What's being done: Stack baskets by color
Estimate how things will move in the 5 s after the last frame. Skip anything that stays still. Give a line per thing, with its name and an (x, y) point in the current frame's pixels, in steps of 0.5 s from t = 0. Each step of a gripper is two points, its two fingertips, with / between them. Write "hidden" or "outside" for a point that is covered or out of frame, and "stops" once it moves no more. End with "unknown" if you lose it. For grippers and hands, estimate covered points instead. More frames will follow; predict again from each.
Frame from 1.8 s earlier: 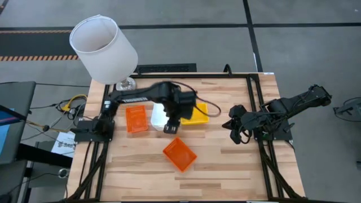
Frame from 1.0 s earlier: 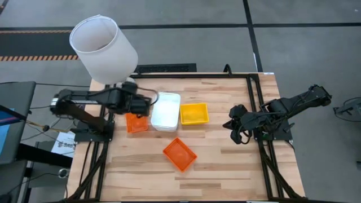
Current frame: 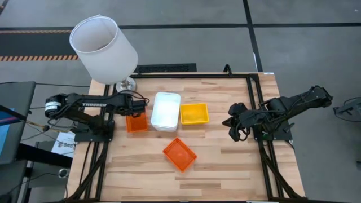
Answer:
orange plastic basket: (136, 119) (138, 118) (140, 117) (143, 108) (146, 96) (157, 113) (166, 139) (173, 148) (179, 148) stops
robot's left gripper: (123, 109)/(128, 110) (125, 116)/(131, 116) (131, 115)/(131, 115) (129, 104)/(129, 104) (133, 89)/(133, 89) (151, 100)/(151, 100) (159, 131)/(159, 131) (164, 143)/(164, 143) (170, 146)/(170, 146) (172, 154)/(172, 154) (172, 149)/(172, 149)

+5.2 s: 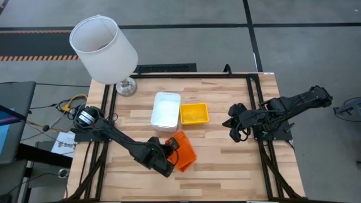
orange plastic basket: (180, 150) (178, 148) (176, 146) (175, 145) (177, 150) (175, 152) (173, 152) (171, 152) (169, 151) stops
orange plastic basket: (180, 155) (180, 155) (180, 155) (180, 155) (180, 155) (177, 154) (174, 154) (172, 153) (170, 152) stops
robot's left gripper: (173, 148)/(173, 148) (173, 145)/(173, 145) (179, 137)/(179, 137) (183, 131)/(183, 131) (188, 142)/(188, 142) (186, 147)/(186, 147) (184, 150)/(184, 150) (179, 150)/(179, 150) (181, 147)/(180, 148) (177, 146)/(173, 149) (175, 146)/(175, 147)

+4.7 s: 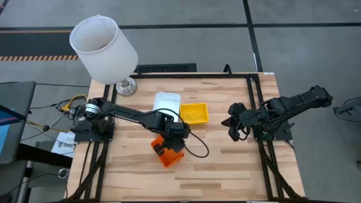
robot's left gripper: (179, 145)/(176, 147) (176, 145)/(175, 146) (186, 127)/(186, 127) (143, 74)/(144, 75) (140, 93)/(141, 93) (138, 102)/(139, 103) (135, 105)/(135, 105) (138, 110)/(138, 110) stops
robot's right gripper: (221, 124)/(221, 124) (221, 125)/(221, 124) (216, 119)/(216, 118) (238, 90)/(238, 89) (247, 98)/(247, 98) (247, 104)/(247, 104) (235, 110)/(235, 110) (227, 114)/(227, 114) stops

